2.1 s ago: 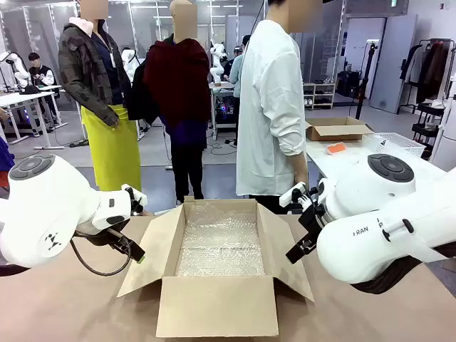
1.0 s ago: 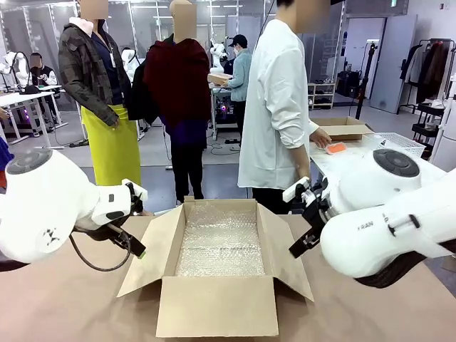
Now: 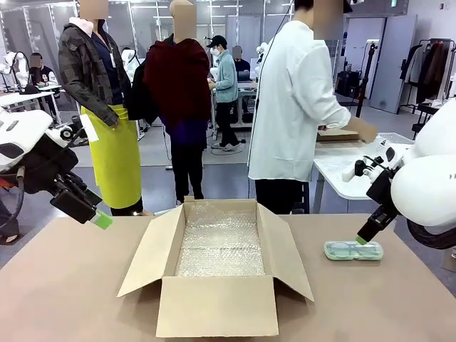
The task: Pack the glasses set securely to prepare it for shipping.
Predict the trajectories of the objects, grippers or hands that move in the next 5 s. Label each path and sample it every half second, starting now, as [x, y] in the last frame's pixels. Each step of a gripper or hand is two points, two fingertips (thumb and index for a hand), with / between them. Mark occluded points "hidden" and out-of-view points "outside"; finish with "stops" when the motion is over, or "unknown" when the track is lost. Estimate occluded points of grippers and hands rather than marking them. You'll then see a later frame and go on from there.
green glasses case with clear lid: [353, 251] [353, 251] [353, 251] [353, 251] [353, 251] [353, 250] [355, 239] [355, 216] [314, 207] [248, 211] [226, 227]
pink glasses case with clear lid: [325, 128] hidden [333, 119] [333, 118] [334, 116] [338, 117] [339, 119] [333, 124] hidden hidden hidden
hand on the left: [374, 136]/[370, 143] [385, 140]/[389, 145] [382, 115]/[386, 120] [357, 110]/[359, 116] [351, 110]/[355, 115] [345, 110]/[351, 118] [340, 112]/[347, 121] [335, 116]/[340, 124] outside outside [324, 116]/[330, 125]
hand on the right: [325, 127]/[328, 130] outside [328, 119]/[333, 125] [327, 116]/[333, 124] [327, 115]/[339, 122] [332, 113]/[341, 124] [334, 112]/[340, 125] [329, 117]/[335, 130] outside outside outside
robot's right gripper: [381, 221]/[361, 241] [378, 218]/[369, 242] [362, 214]/[367, 237] [355, 226]/[360, 247] [351, 238]/[357, 259] [353, 247]/[358, 260] [354, 240]/[358, 253] [361, 210]/[364, 222] [317, 196]/[316, 207] [249, 204]/[243, 215] [230, 224]/[223, 236]

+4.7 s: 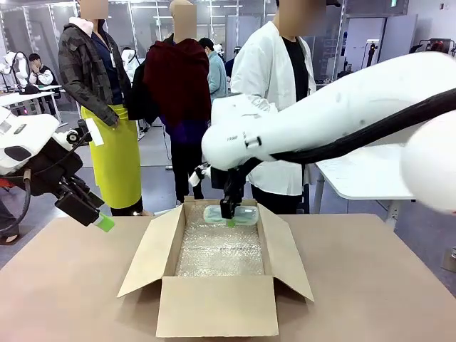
green glasses case with clear lid: [231, 215] [223, 234] [223, 237] stops
hand on the left: outside [324, 116]/[330, 125] [305, 123]/[311, 132] [288, 129]/[294, 138] [285, 130]/[291, 140] [293, 128]/[300, 138] [295, 129]/[300, 141] [297, 129]/[301, 143] [297, 130]/[301, 145] [298, 131]/[301, 147] [298, 131]/[301, 149]
hand on the right: outside outside outside outside [279, 130]/[287, 141] outside outside outside outside outside [294, 132]/[297, 143]
robot's right gripper: [237, 213]/[231, 225] [230, 232]/[224, 243] [228, 227]/[221, 243] [230, 225]/[223, 242] [229, 225]/[223, 242] [229, 224]/[223, 241] [242, 195]/[234, 211] [278, 194]/[264, 209] [340, 201]/[316, 212] [351, 207]/[323, 214] [351, 204]/[323, 210]

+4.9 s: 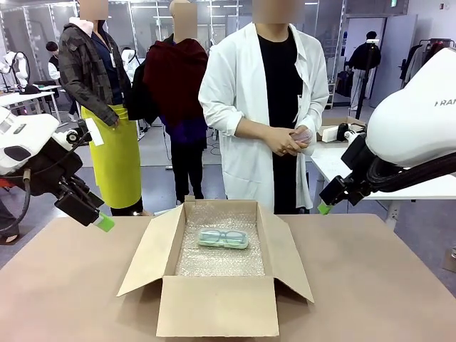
hand on the left: [298, 131]/[301, 149] [298, 131]/[301, 149] [299, 131]/[302, 149] [299, 131]/[302, 149] [298, 132]/[302, 150] [297, 133]/[301, 150] [296, 133]/[300, 150] [295, 133]/[299, 150] [293, 133]/[297, 151] [289, 133]/[292, 152] [293, 133]/[295, 151]

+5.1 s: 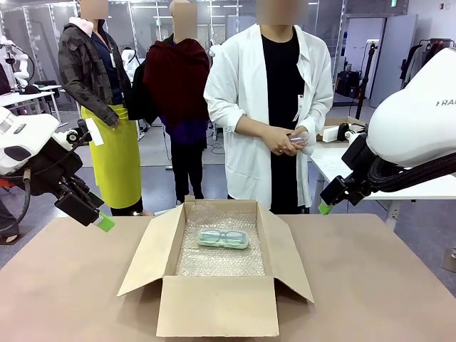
pink glasses case with clear lid: [297, 139] [309, 138] [319, 137] [322, 141] [326, 144] [326, 148] [328, 207] [348, 247] [347, 253] stops
hand on the left: [294, 133]/[296, 151] [306, 132]/[309, 149] [316, 132]/[320, 148] [320, 136]/[323, 151] [324, 140]/[326, 154] [324, 146]/[325, 158] [323, 200]/[322, 213] [342, 239]/[360, 253] [342, 242]/[362, 252] [314, 197]/[316, 209] [312, 185]/[311, 196]
hand on the right: [291, 135]/[294, 146] [304, 133]/[306, 144] [315, 132]/[317, 144] [317, 135]/[321, 147] [318, 138]/[326, 151] [317, 140]/[326, 156] [311, 150]/[309, 160] [311, 150]/[311, 159] [309, 149]/[309, 157] [309, 149]/[309, 158] [318, 162]/[329, 162]

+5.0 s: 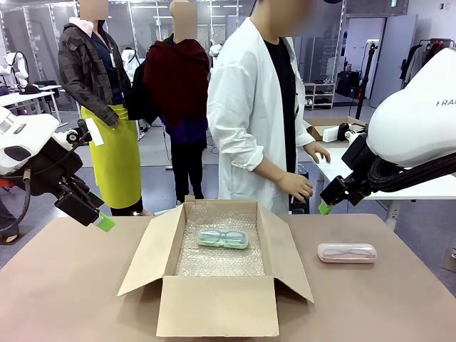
pink glasses case with clear lid: [347, 253] [347, 253] [347, 253] [347, 253] [347, 253] [347, 253] [347, 253] [347, 253] [347, 252] [352, 230] [351, 208]
hand on the left: [312, 185]/[311, 196] [322, 176]/[327, 185] [330, 169]/[339, 176] [328, 170]/[331, 176] [326, 163]/[330, 170] [341, 151]/[347, 158] [354, 153]/[360, 160] [357, 154]/[361, 162] [356, 163]/[357, 172] [346, 157]/[347, 165] [336, 153]/[338, 160]
hand on the right: [318, 162]/[329, 162] [319, 159]/[329, 160] [319, 156]/[327, 158] [315, 151]/[322, 152] [316, 136]/[323, 136] [333, 136]/[342, 137] [353, 141]/[361, 143] [353, 145]/[360, 148] [346, 125]/[356, 125] outside outside
robot's right gripper: [351, 204]/[323, 211] [351, 204]/[323, 211] [364, 203]/[341, 215] [369, 196]/[373, 216] [355, 199]/[369, 221] [357, 206]/[369, 227] [346, 230]/[357, 251] [343, 244]/[353, 264] [343, 250]/[349, 263] [344, 241]/[350, 254] [348, 206]/[352, 219]

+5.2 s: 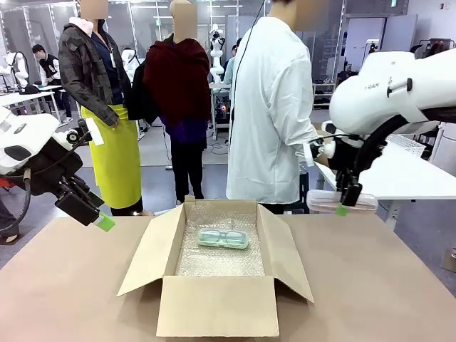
pink glasses case with clear lid: [342, 202] [274, 204] [238, 217] [223, 241] [223, 254] [224, 260] stops
hand on the left: [331, 155]/[335, 161] [369, 156]/[370, 162] outside outside [334, 78]/[331, 86] [357, 90]/[361, 96] outside outside outside outside outside
robot's right gripper: [336, 201]/[339, 214] [275, 204]/[274, 217] [242, 216]/[236, 229] [225, 239]/[221, 252] [226, 252]/[222, 265] [225, 250]/[221, 268] [225, 248]/[221, 267] [225, 249]/[222, 267] [225, 249]/[222, 268] [226, 242]/[222, 261] [246, 210]/[238, 228]

